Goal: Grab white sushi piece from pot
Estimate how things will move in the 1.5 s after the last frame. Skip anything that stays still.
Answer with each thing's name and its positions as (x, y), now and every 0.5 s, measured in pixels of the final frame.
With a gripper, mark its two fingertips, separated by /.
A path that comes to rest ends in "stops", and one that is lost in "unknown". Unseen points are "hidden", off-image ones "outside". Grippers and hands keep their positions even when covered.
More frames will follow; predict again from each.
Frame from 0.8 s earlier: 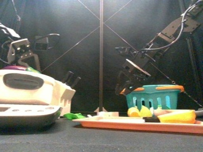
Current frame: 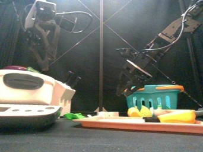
left gripper: (45, 70)/(51, 61) (38, 73)/(50, 69) (33, 75)/(46, 73) (31, 77)/(44, 76)
right gripper: (119, 96)/(126, 96) (120, 97)/(128, 97) (118, 98)/(126, 98) (115, 99)/(123, 99)

